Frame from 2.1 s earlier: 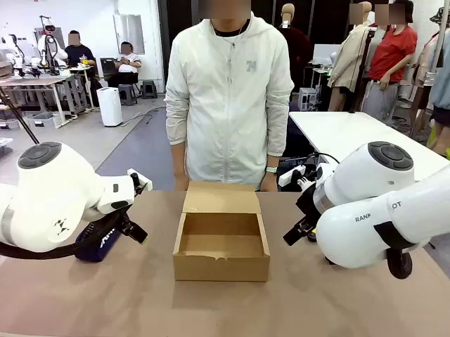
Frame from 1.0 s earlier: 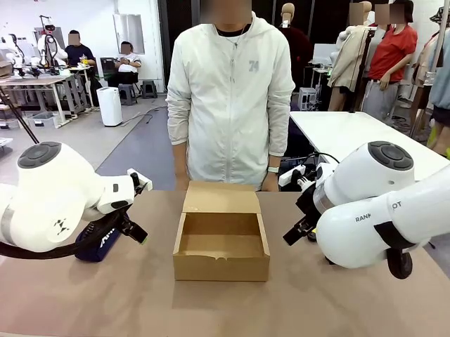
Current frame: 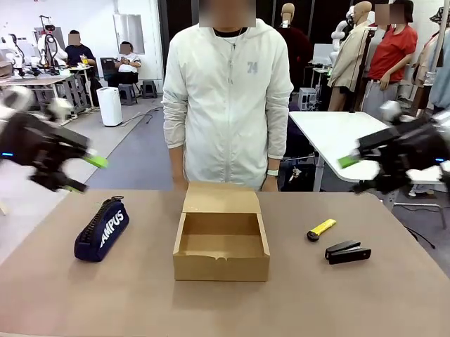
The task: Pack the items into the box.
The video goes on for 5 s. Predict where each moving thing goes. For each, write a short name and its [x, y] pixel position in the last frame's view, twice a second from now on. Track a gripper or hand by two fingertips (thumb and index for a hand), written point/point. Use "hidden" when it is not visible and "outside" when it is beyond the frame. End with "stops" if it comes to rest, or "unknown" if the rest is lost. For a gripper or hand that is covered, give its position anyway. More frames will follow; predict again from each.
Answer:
hand on the left: [187, 197]/[183, 207] [186, 196]/[183, 208] [186, 196]/[182, 208] [189, 195]/[186, 206] [188, 194]/[184, 206] [180, 195]/[176, 207] [172, 196]/[168, 207] [174, 196]/[170, 207] [185, 196]/[181, 207] stops
hand on the right: [262, 198]/[264, 207] [262, 199]/[264, 209] [259, 189]/[263, 197] [284, 168]/[290, 180] [292, 197]/[313, 213] [290, 196]/[312, 210] [288, 196]/[311, 208] [282, 191]/[297, 202] [271, 186]/[272, 194] [270, 197]/[273, 206] [266, 197]/[269, 206]
robot's left gripper: [108, 170]/[90, 191] outside outside outside stops
robot's right gripper: [351, 192]/[337, 168] [441, 218]/[442, 181] [445, 222]/[445, 185] [446, 222]/[447, 185] [446, 222]/[447, 185] [432, 219]/[424, 185] [372, 206]/[343, 195] [368, 213]/[339, 211] [362, 216]/[333, 213] [344, 216]/[319, 218] [331, 209]/[324, 223]

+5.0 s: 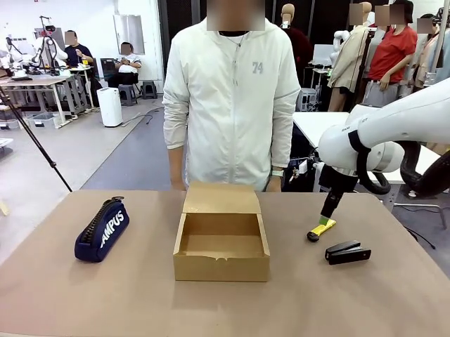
yellow utility knife: [321, 230] [321, 230] [321, 230] [321, 230] [321, 230] [321, 230] [322, 231] [322, 231] [327, 223] [342, 206] [332, 198]
robot's right gripper: [331, 209]/[324, 223] [329, 207]/[336, 225] [327, 209]/[335, 227] [322, 217]/[335, 232] [318, 222]/[333, 235] [317, 222]/[332, 236] [318, 225]/[328, 234] [321, 228]/[325, 232] [321, 225]/[326, 229] [346, 198]/[351, 201] [348, 196]/[353, 200]

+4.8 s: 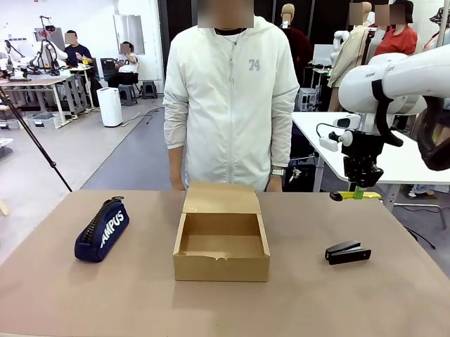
yellow utility knife: [355, 196] [299, 202] [242, 208] [219, 219] [215, 224] [203, 243] [212, 249] [216, 256] stops
hand on the left: [186, 196]/[182, 207] [187, 196]/[183, 207] [188, 196]/[183, 207] [188, 196]/[184, 206] [188, 196]/[184, 206] outside [187, 195]/[183, 206] [188, 195]/[183, 206] [189, 195]/[184, 206] [190, 193]/[186, 204] [192, 189]/[189, 199]
robot's right gripper: [352, 194]/[357, 198] [340, 192]/[344, 195] [245, 193]/[247, 197] [220, 217]/[223, 221] [218, 222]/[220, 225] [205, 245]/[202, 249] [217, 251]/[214, 255] [218, 248]/[214, 255] [225, 231]/[217, 244] [272, 190]/[259, 195] [349, 218]/[345, 197]

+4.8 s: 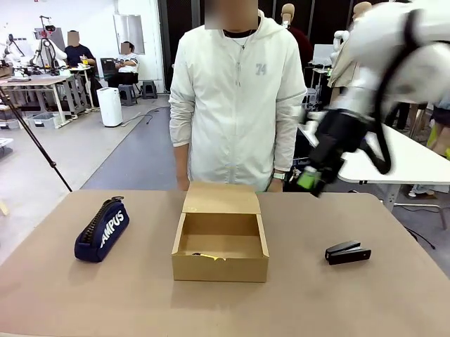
hand on the left: [191, 192]/[187, 202] [195, 186]/[192, 194] [200, 180]/[197, 185] [172, 170]/[161, 176] [138, 171]/[120, 183] [135, 176]/[118, 192] [136, 175]/[120, 190] [167, 179]/[162, 187] [178, 191]/[174, 198] [184, 193]/[179, 202] [189, 192]/[186, 203]
hand on the right: [267, 198]/[270, 207] [266, 198]/[269, 207] [264, 197]/[267, 207] [260, 197]/[263, 206] [256, 195]/[258, 204] [256, 197]/[258, 207] [257, 198]/[260, 207] [260, 197]/[263, 207] [268, 191]/[272, 199] [269, 193]/[273, 202] [269, 198]/[271, 207]
robot's left gripper: outside outside outside outside outside outside [75, 182]/[54, 207] [95, 194]/[65, 197] [97, 197]/[67, 202] [111, 209]/[84, 210] [117, 225]/[91, 223]
robot's right gripper: [321, 199]/[310, 188] [377, 221]/[381, 190] [379, 217]/[384, 186] stops

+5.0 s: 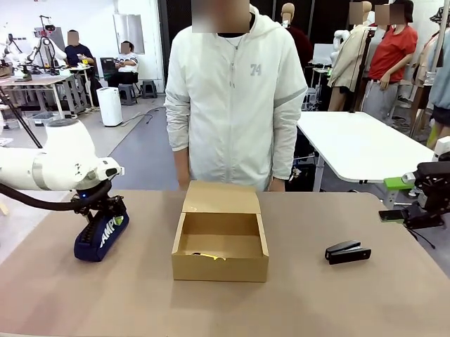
navy CAMPUS pencil case: [102, 230] [101, 230] [92, 223] [72, 203] [52, 184] [58, 176] [124, 161] [180, 168] [210, 195] [217, 217] [220, 237]
robot's left gripper: [117, 225]/[91, 223] [111, 231]/[92, 229] [104, 231]/[98, 230] [96, 223]/[94, 223] [58, 178]/[55, 178] [66, 181]/[64, 181] [123, 152]/[122, 152] [200, 169]/[199, 168] [216, 195]/[216, 194] [223, 232]/[223, 230] [225, 254]/[225, 252]

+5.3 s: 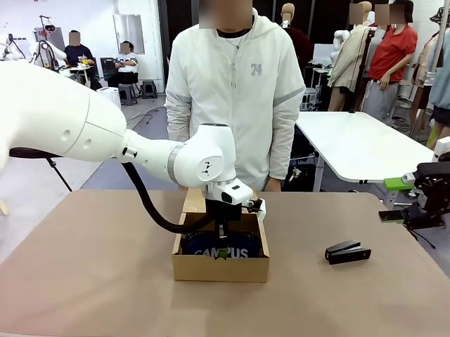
hand on the left: [188, 194]/[185, 206] [187, 195]/[184, 206] [186, 195]/[183, 206] [185, 195]/[181, 206] [184, 195]/[180, 206] [183, 195]/[179, 206] [182, 195]/[178, 206] [181, 195]/[176, 206] [173, 196]/[169, 207] stops
hand on the right: [265, 198]/[268, 207] [270, 196]/[275, 206] [274, 195]/[283, 205] [279, 193]/[290, 204] [283, 192]/[297, 203] [288, 190]/[305, 202] [292, 189]/[312, 201] [297, 187]/[319, 199] [299, 198]/[324, 212] [302, 205]/[327, 219] [303, 206]/[327, 220]
robot's left gripper: [225, 255]/[225, 253] [225, 252]/[225, 241] [220, 202]/[213, 186] [157, 145]/[141, 149] [99, 166]/[87, 180] [99, 166]/[87, 180] [99, 166]/[87, 180] [95, 178]/[82, 193] [99, 165]/[86, 180] stops
robot's right gripper: [379, 217]/[384, 186] [379, 217]/[384, 186] [379, 217]/[384, 186] [379, 217]/[384, 186] [379, 217]/[384, 186] [379, 217]/[384, 186] [379, 217]/[384, 186] [379, 217]/[384, 186] [375, 225]/[370, 196] [354, 214]/[326, 205] [389, 223]/[356, 229]

